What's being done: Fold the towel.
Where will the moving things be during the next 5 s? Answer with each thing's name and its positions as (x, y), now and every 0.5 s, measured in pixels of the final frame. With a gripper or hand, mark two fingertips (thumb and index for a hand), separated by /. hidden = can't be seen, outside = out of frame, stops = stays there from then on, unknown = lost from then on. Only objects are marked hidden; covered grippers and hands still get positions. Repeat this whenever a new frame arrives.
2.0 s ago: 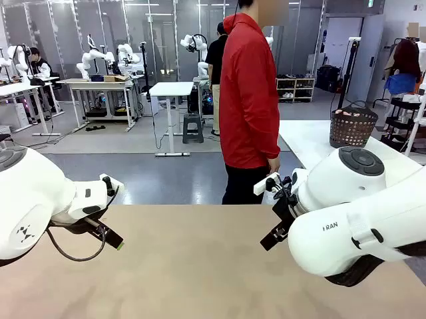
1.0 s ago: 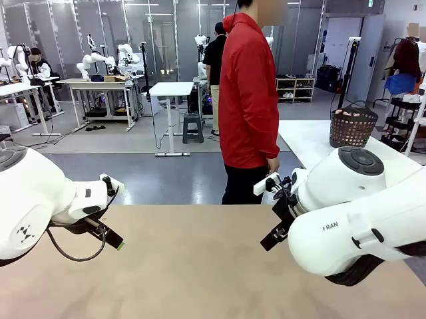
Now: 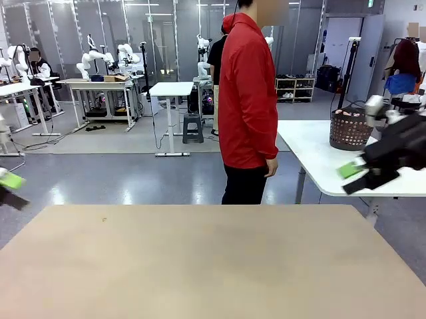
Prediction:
black perforated basket: (352, 128) (352, 128) (352, 128) (352, 128) (345, 128) (326, 128) (294, 140) (285, 158) (301, 184) (324, 203) (324, 203)
pink towel: (350, 127) (350, 127) (350, 127) (350, 127) (343, 128) (325, 130) (293, 142) (283, 159) (298, 181) (318, 198) (319, 206)
hand on the left: (274, 174)/(266, 176) (274, 173)/(267, 175) (286, 162)/(279, 165) (335, 120)/(331, 127) (343, 116)/(347, 125) (317, 122)/(314, 129) (271, 130)/(275, 142) (252, 136)/(255, 150) (271, 149)/(267, 163) (301, 166)/(291, 180) (322, 186)/(315, 197)
hand on the right: outside outside outside outside outside (266, 146)/(263, 154) (281, 137)/(282, 144) (284, 135)/(291, 140) (306, 155)/(310, 158) (326, 171)/(331, 171) (327, 172)/(332, 172)
robot's left gripper: (23, 190)/(29, 207) outside outside stops
robot's right gripper: (344, 193)/(339, 177) outside outside stops

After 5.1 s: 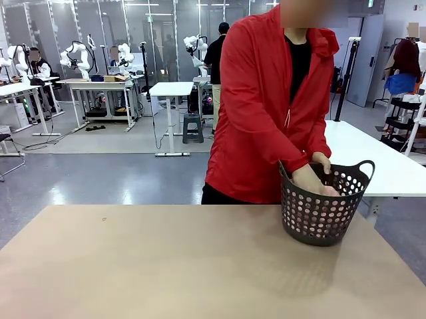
pink towel: (319, 208) (299, 134) (197, 100) (196, 198) (194, 233) (192, 226) (194, 222) (193, 188) (190, 190) (186, 198) (183, 188)
hand on the left: (326, 190)/(319, 200) (288, 107)/(280, 121) (194, 56)/(180, 66) (208, 160)/(205, 174) (206, 196)/(208, 210) (196, 192)/(191, 204) (184, 193)/(174, 205) (145, 135)/(148, 146) (122, 134)/(128, 143) (114, 149)/(112, 159) (107, 135)/(99, 148)
hand on the right: (328, 173)/(332, 172) outside (331, 173)/(337, 172) (329, 157)/(347, 162) (292, 168)/(311, 173) (251, 209)/(262, 217) (254, 198)/(262, 203) (263, 131)/(260, 136) (260, 135)/(255, 142) (260, 149)/(260, 158) (266, 134)/(269, 144)

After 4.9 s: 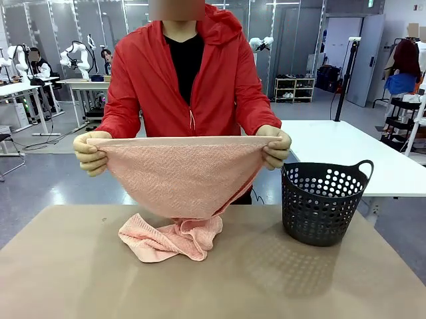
pink towel: (182, 188) (187, 186) (194, 183) (196, 183) (195, 183) (195, 183) (195, 183) (195, 182) (197, 183) stops
hand on the left: (106, 136)/(99, 150) (111, 131)/(102, 143) (120, 126)/(111, 139) (121, 125)/(112, 138) (120, 124)/(111, 137) (119, 124)/(110, 137) (118, 124)/(109, 136) (118, 123)/(109, 135) stops
hand on the right: (264, 135)/(268, 144) (272, 133)/(274, 143) (282, 127)/(283, 138) (287, 127)/(289, 136) (289, 128)/(291, 138) (290, 128)/(292, 138) (290, 128)/(292, 138) (292, 127)/(294, 137) (296, 125)/(297, 134) stops
robot's left gripper: outside outside outside outside outside/(12, 86) outside/(14, 87) (58, 131)/(71, 91) (111, 123)/(119, 86) (128, 137)/(135, 104) (137, 155)/(140, 142) (141, 153)/(141, 150)
robot's right gripper: outside outside outside (391, 70)/(398, 92) (351, 80)/(362, 109) (355, 78)/(366, 107) (309, 92)/(317, 121) (289, 96)/(294, 126) (277, 108)/(281, 136) (268, 140)/(271, 158) (267, 147)/(269, 158)

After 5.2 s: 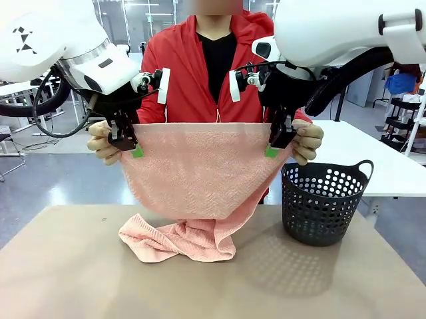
pink towel: (199, 184) (199, 183) (199, 183) (199, 184) (198, 181) (200, 173) (206, 161) (200, 197) (200, 198) (200, 196) (200, 190)
hand on the left: (118, 122)/(111, 132) (117, 129)/(111, 139) (116, 139)/(112, 150) (163, 200)/(168, 212) (171, 204)/(173, 217) (157, 173)/(156, 186) (148, 110)/(153, 120) outside outside outside (144, 95)/(140, 106)
hand on the right: (296, 122)/(298, 132) (294, 124)/(296, 132) (291, 130)/(294, 136) (261, 171)/(258, 181) (252, 200)/(248, 214) (267, 164)/(266, 176) (263, 95)/(261, 107) outside outside outside outside

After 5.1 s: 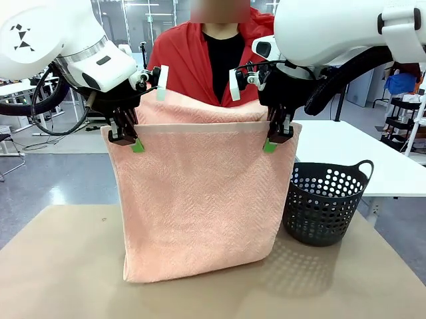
pink towel: (200, 189) (201, 167) (201, 174) (201, 191) (202, 191) (202, 191) (202, 188) (202, 187) (201, 186) stops
hand on the left: (144, 95)/(140, 106) (148, 87)/(142, 101) (127, 100)/(114, 115) (106, 116)/(96, 127) (110, 117)/(108, 122) (111, 116)/(110, 122) (111, 113)/(114, 121) (111, 110)/(117, 120) (106, 110)/(114, 119) (101, 109)/(111, 117) (97, 109)/(108, 116)
hand on the right: outside (260, 94)/(250, 109) (275, 106)/(275, 122) (289, 119)/(297, 130) (288, 120)/(292, 125) (289, 119)/(290, 124) (292, 116)/(289, 124) (295, 113)/(288, 123) (295, 112)/(289, 122) stops
robot's left gripper: (140, 150)/(140, 149) (140, 150)/(140, 149) (140, 150)/(140, 149) (140, 150)/(140, 149) (140, 150)/(140, 149) (138, 157)/(141, 141) (133, 138)/(136, 116) (128, 115)/(131, 79) (132, 119)/(135, 84) (141, 127)/(146, 98) (145, 134)/(146, 125)
robot's right gripper: (267, 151)/(267, 151) (267, 151)/(267, 151) (267, 151)/(267, 151) (267, 151)/(267, 151) (267, 151)/(267, 151) (267, 146)/(268, 155) (270, 122)/(271, 137) (273, 93)/(277, 126) (272, 95)/(275, 127) (261, 102)/(264, 129) (264, 132)/(264, 136)

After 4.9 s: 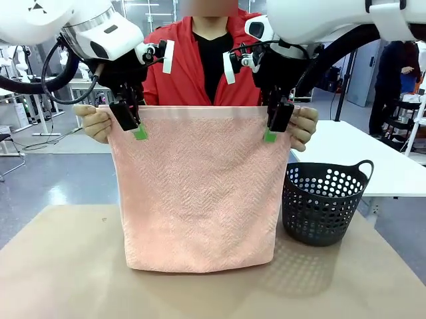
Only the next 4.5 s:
pink towel: (199, 185) (198, 185) (198, 184) (198, 186) (198, 185) (198, 167) (200, 156) (200, 151) (199, 149) (198, 148)
hand on the left: (97, 109)/(109, 116) (95, 109)/(107, 116) (95, 109)/(106, 116) (100, 132)/(112, 140) (148, 221)/(155, 235) (148, 219)/(152, 234) (134, 188)/(134, 201) outside outside (112, 103)/(93, 116)
hand on the right: (296, 110)/(291, 119) (295, 108)/(290, 118) (293, 104)/(290, 114) (290, 132)/(281, 142) (258, 224)/(252, 239) (256, 203)/(250, 217) (274, 179)/(271, 193) outside outside (290, 97)/(296, 116)

